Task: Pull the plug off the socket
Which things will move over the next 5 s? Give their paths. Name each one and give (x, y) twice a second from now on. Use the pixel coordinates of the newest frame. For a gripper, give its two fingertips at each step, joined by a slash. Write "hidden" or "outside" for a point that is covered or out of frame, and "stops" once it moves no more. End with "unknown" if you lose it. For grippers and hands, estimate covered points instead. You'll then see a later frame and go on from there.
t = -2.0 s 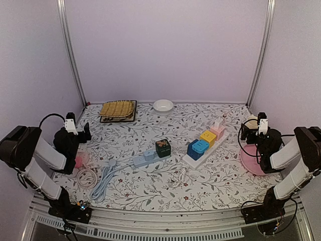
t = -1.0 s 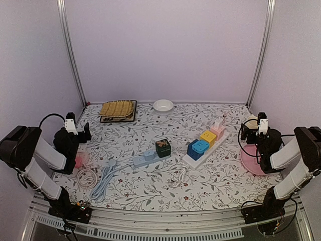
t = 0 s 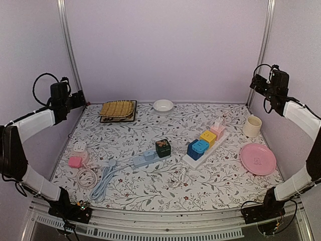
white power strip: (207, 149) (207, 149) (207, 149) (207, 149) (206, 149) (199, 153) (185, 159) (178, 163) stops
pink cube socket: (217, 132) (217, 132) (217, 132) (217, 132) (216, 132) (210, 135) (197, 142) (191, 145) (191, 145) (192, 146) (192, 142)
yellow cube socket: (208, 139) (208, 139) (208, 139) (208, 139) (207, 139) (200, 142) (184, 149) (177, 153) stops
bright blue flat adapter: (200, 146) (200, 146) (200, 146) (200, 146) (199, 146) (191, 150) (173, 157) (164, 160) stops
dark blue cube socket: (196, 150) (196, 150) (196, 150) (196, 150) (195, 150) (187, 154) (170, 160) (161, 164) stops
robot's left gripper: (65, 100)/(82, 95) (76, 100)/(93, 96) (108, 100)/(125, 100) (114, 102)/(131, 102) (119, 102)/(136, 103) (137, 106)/(153, 108) (164, 122)/(179, 127) (166, 134)/(180, 141) (163, 137)/(178, 145) stops
robot's right gripper: (254, 78)/(269, 87) (243, 90)/(258, 97) (220, 112)/(234, 113) (215, 118)/(225, 118) (214, 122)/(222, 120) (206, 124)/(213, 123) (188, 134)/(195, 132) (186, 134)/(196, 132) (187, 135)/(194, 132) (188, 135)/(195, 132) (189, 132)/(196, 129)

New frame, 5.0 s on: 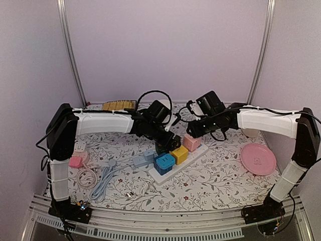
pink cube socket: (192, 142) (190, 129) (185, 115) (178, 108) (177, 107) (176, 106) (163, 113) (155, 122) (152, 127) stops
white charger plug with thin cable: hidden hidden (187, 101) (183, 99) (182, 99) (180, 98) (186, 89) (194, 102) (199, 123) (204, 129) (209, 134)
robot's left gripper: (165, 137)/(179, 146) (165, 137)/(180, 146) (169, 109)/(185, 119) (172, 101)/(185, 113) (172, 103)/(181, 113) (171, 103)/(180, 112) (159, 114)/(168, 121) (151, 112)/(160, 117) (149, 120)/(158, 124) (148, 120)/(159, 124) (148, 115)/(162, 119)
robot's right gripper: (188, 131)/(196, 128) (189, 117)/(196, 115) (185, 101)/(192, 102) (180, 97)/(186, 99) (177, 97)/(183, 99) (179, 95)/(184, 97) (183, 80)/(188, 82) (196, 103)/(201, 106) (196, 119)/(201, 122) (195, 123)/(205, 129) (202, 131)/(215, 136)

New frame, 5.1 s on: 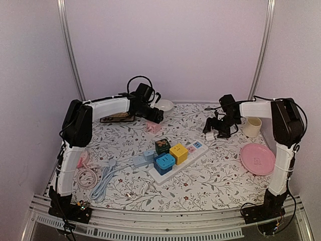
white power strip: (179, 162) (179, 162) (179, 162) (179, 162) (181, 162) (187, 160) (194, 158) stops
yellow cube socket: (179, 154) (179, 154) (179, 154) (179, 154) (181, 153) (188, 153) (195, 151) (194, 149) (191, 141) (193, 127) (195, 122)
bright blue flat adapter: (166, 161) (166, 161) (166, 161) (166, 161) (167, 160) (174, 158) (181, 155) (179, 152) stops
dark blue cube socket: (163, 165) (163, 165) (163, 165) (163, 165) (165, 164) (171, 161) (178, 158) (177, 155) stops
robot's left gripper: (148, 115)/(162, 119) (142, 112)/(156, 117) (143, 124)/(157, 130) (145, 128)/(160, 134) (144, 127)/(160, 133) (148, 128)/(163, 135) (163, 138)/(176, 147) (166, 139)/(179, 150) (166, 137)/(179, 149) (166, 136)/(179, 148) (165, 122)/(180, 131)
robot's right gripper: (204, 131)/(217, 136) (209, 133)/(224, 138) (184, 146)/(200, 142) (175, 152)/(190, 146) (174, 157)/(187, 151) (185, 155)/(196, 151) (192, 153)/(203, 150) (190, 150)/(201, 147) (188, 145)/(199, 141) (192, 130)/(203, 129) (187, 120)/(196, 121)

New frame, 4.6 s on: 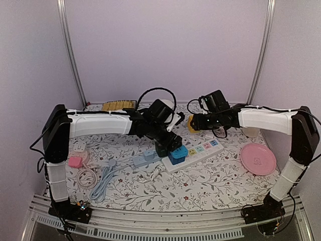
yellow cube socket: (195, 124) (195, 122) (195, 120) hidden hidden (198, 115) stops
robot's left gripper: (167, 134)/(180, 145) (163, 121)/(178, 129) (156, 122)/(170, 129) (154, 123)/(169, 130) (149, 126)/(164, 132) (147, 126)/(163, 130) (147, 130)/(163, 135) (159, 134)/(173, 142) (162, 139)/(175, 148) stops
robot's right gripper: (192, 124)/(202, 124) (189, 121)/(198, 122) (189, 122)/(202, 123) (187, 121)/(202, 122) (174, 140)/(191, 136) (171, 153)/(189, 147) (174, 154)/(187, 149) (178, 154)/(190, 150) (176, 154)/(188, 149) (176, 154)/(188, 148) (175, 149)/(188, 143)

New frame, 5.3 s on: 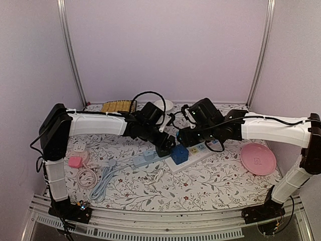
white power strip: (195, 156) (195, 156) (195, 156) (195, 156) (195, 156) (195, 156) (195, 156) (195, 156) (195, 156) (196, 151) (198, 144)
bright blue flat adapter: (183, 137) (195, 124) (191, 127) (189, 130) (190, 132) (190, 131) hidden hidden hidden hidden hidden
dark blue cube socket: (179, 154) (179, 154) (179, 154) (179, 154) (179, 154) (179, 154) (179, 154) (179, 154) (179, 154) (181, 149) (182, 141)
robot's left gripper: (161, 138)/(175, 147) (166, 129)/(180, 136) (152, 121)/(167, 125) (149, 123)/(163, 127) (150, 123)/(164, 126) (148, 127)/(162, 130) (145, 131)/(160, 134) (145, 134)/(159, 137) (144, 139)/(159, 143) (146, 139)/(161, 143) (154, 141)/(168, 146)
robot's right gripper: (179, 138)/(192, 134) (190, 126)/(202, 126) (183, 124)/(193, 124) (184, 130)/(194, 129) (183, 130)/(197, 128) (181, 127)/(196, 125) (175, 142)/(191, 137) (171, 151)/(187, 144) (174, 156)/(185, 152) (175, 150)/(187, 146) (176, 141)/(188, 138)

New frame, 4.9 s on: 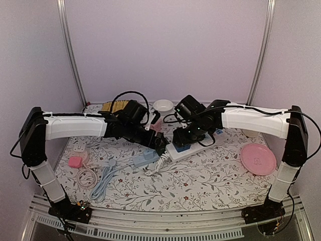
white power strip: (197, 145) (200, 143) (204, 143) (213, 148) (222, 161) (222, 163) (211, 155) stops
dark blue cube socket: (182, 142) (184, 140) (188, 139) (197, 143) (206, 158) (204, 159) (193, 150) (193, 153) (195, 154) (197, 148) (203, 136)
robot's left gripper: (151, 140)/(166, 145) (159, 142)/(174, 148) (161, 139)/(176, 146) (169, 138)/(182, 147) (178, 154)/(189, 165) (178, 151)/(189, 163) (170, 147)/(182, 158) (171, 147)/(183, 158) (173, 149)/(184, 162) (174, 149)/(185, 161) (176, 145)/(188, 158)
robot's right gripper: (176, 143)/(188, 139) (177, 139)/(190, 136) (181, 138)/(193, 135) (191, 142)/(204, 139) (201, 158)/(214, 156) (198, 160)/(210, 158) (187, 151)/(199, 149) (187, 154)/(199, 152) (189, 155)/(200, 153) (187, 148)/(198, 146) (198, 136)/(210, 136)

